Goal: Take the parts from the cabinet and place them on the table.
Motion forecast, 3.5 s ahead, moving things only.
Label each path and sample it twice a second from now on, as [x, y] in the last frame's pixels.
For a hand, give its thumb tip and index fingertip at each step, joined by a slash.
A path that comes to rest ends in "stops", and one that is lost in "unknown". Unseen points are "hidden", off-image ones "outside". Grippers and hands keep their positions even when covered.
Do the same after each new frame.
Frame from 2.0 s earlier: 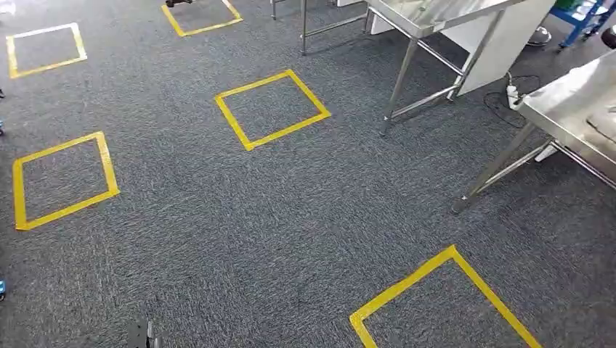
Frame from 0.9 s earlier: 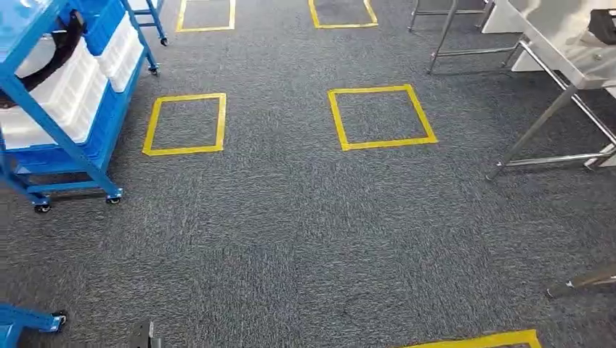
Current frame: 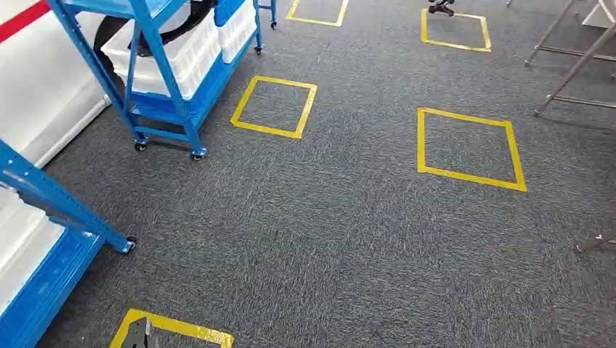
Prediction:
left robot hand: [156, 337]/[149, 322] [163, 337]/[156, 322] [172, 329]/[166, 314] [176, 327]/[170, 311] [177, 329]/[170, 313] [177, 330]/[170, 314] [170, 332]/[163, 316] [172, 333]/[166, 316]

